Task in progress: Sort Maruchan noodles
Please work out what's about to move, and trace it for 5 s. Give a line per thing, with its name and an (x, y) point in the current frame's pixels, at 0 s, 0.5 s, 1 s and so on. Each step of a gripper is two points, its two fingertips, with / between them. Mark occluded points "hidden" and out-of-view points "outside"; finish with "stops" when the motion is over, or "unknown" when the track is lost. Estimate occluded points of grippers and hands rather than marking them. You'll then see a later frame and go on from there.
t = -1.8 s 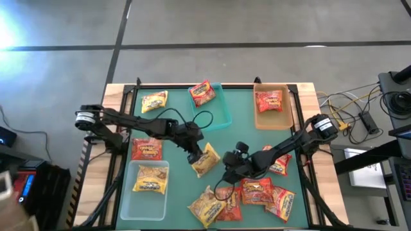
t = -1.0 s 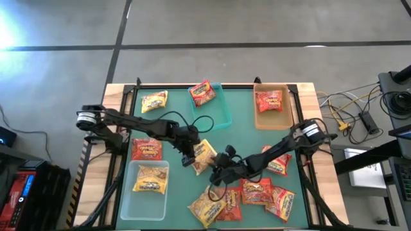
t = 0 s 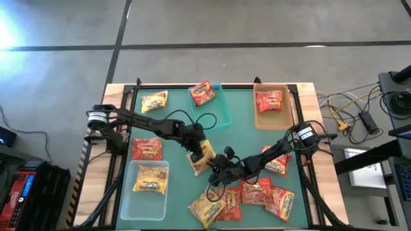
yellow Maruchan noodle packet: (202, 158) (202, 158) (195, 157) (172, 160) (149, 170) (148, 178) stops
robot's left gripper: (199, 150)/(202, 156) (201, 157)/(202, 160) (198, 156)/(198, 157) (170, 164)/(170, 165) (145, 170)/(145, 171) (144, 181)/(144, 182) (143, 179)/(143, 181) (146, 174)/(145, 178) (152, 153)/(153, 163) (143, 135)/(148, 144) (140, 134)/(145, 143)
robot's right gripper: (210, 164)/(212, 161) (213, 165)/(214, 163) (222, 164)/(225, 159) stops

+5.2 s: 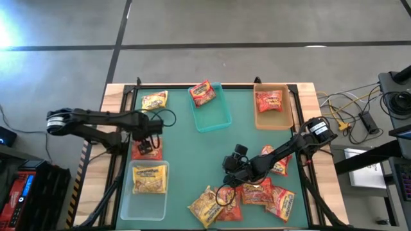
red Maruchan noodle packet: (147, 149) (164, 149) (180, 150) (185, 150) (193, 152) (202, 155) (202, 155) (202, 155) (202, 155) (202, 155) (205, 155)
robot's left gripper: (141, 136)/(144, 145) (146, 138)/(149, 147) (178, 138)/(180, 147) (177, 139)/(181, 148) (183, 145)/(187, 153) (194, 145)/(197, 154) (183, 141)/(188, 150) (181, 139)/(186, 147) (183, 140)/(187, 148) (184, 143)/(188, 151) (191, 146)/(195, 155)
robot's right gripper: (224, 163)/(226, 158) (224, 163)/(225, 158) (223, 164)/(225, 158) (223, 164)/(225, 158) (222, 164)/(224, 158) (222, 164)/(224, 158) (222, 164)/(223, 159) (221, 164)/(223, 159) (221, 164)/(223, 159) (215, 166)/(218, 160) (211, 166)/(214, 160)

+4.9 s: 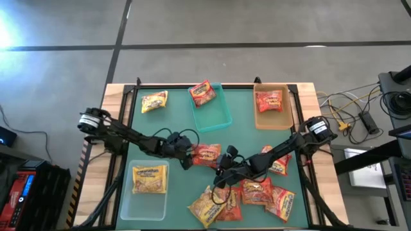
red Maruchan noodle packet: (205, 155) (205, 155) (205, 155) (205, 157) (207, 157) (207, 157) (208, 157) (209, 158) (211, 159) stops
robot's left gripper: (190, 146)/(195, 155) (189, 147)/(194, 156) (190, 148)/(193, 157) (192, 147)/(195, 156) (193, 145)/(196, 154) (194, 145)/(197, 154) (195, 144)/(198, 153) (198, 145)/(201, 154) (200, 143)/(204, 152) (201, 137)/(206, 146) (193, 121)/(200, 130)
robot's right gripper: (211, 166)/(213, 160) (210, 167)/(213, 161) (215, 165)/(218, 161) (226, 151)/(230, 148) (226, 150)/(229, 148) (220, 151)/(224, 150) (217, 150)/(223, 148) (209, 154)/(214, 151) (211, 158)/(215, 156) stops

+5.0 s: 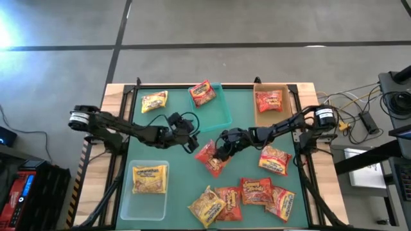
red Maruchan noodle packet: (213, 158) (229, 136) (268, 115) (273, 112) stops
red and yellow noodle packet: (275, 160) (275, 160) (275, 160) (275, 160) (275, 160) (275, 160) (275, 160) (275, 160) (275, 160) (269, 159) (263, 159)
red and yellow noodle packet: (275, 161) (275, 161) (275, 161) (275, 161) (275, 161) (275, 161) (275, 161) (275, 161) (275, 161) (269, 161) (263, 161)
robot's right gripper: (213, 156)/(214, 155) (230, 134)/(232, 133) (267, 110)/(268, 108) (273, 108)/(274, 105) (272, 107)/(274, 105) (267, 107)/(269, 102) (260, 108)/(265, 104) (248, 148)/(251, 144) (269, 163)/(273, 160) (276, 164)/(280, 160) (270, 166)/(274, 162)

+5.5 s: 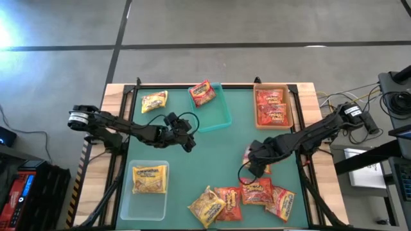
red and yellow noodle packet: (257, 158) (243, 153) (232, 150) (228, 150) (225, 150) (223, 151) (222, 152) (220, 153) (218, 149) (215, 126) (212, 107)
red and yellow noodle packet: (258, 160) (244, 155) (232, 151) (229, 151) (225, 151) stops
robot's left gripper: (189, 121)/(195, 129) (192, 123)/(199, 131) (205, 139)/(209, 147) (210, 148)/(214, 152) (212, 149)/(217, 153) (212, 148)/(217, 152) (214, 150)/(217, 153) (218, 152)/(220, 157) (219, 151)/(220, 153) (219, 136)/(220, 138) (207, 101)/(210, 103)
robot's right gripper: (256, 164)/(259, 160) (223, 155)/(225, 150) (252, 150)/(255, 146) (249, 148)/(253, 144) (240, 151)/(243, 147) (230, 155)/(233, 150) (231, 154)/(234, 150) (231, 154)/(233, 149) (234, 155)/(236, 151) (238, 152)/(241, 148) (235, 151)/(238, 146)

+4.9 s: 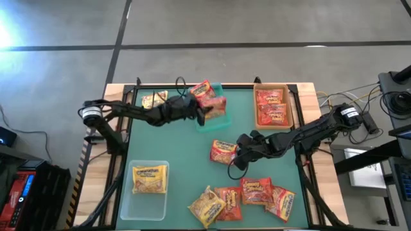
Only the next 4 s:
robot's left gripper: (211, 105)/(213, 108) (202, 93)/(205, 96) (199, 91)/(204, 95) (210, 104)/(213, 109) (212, 141)/(213, 147) (205, 149)/(208, 153) stops

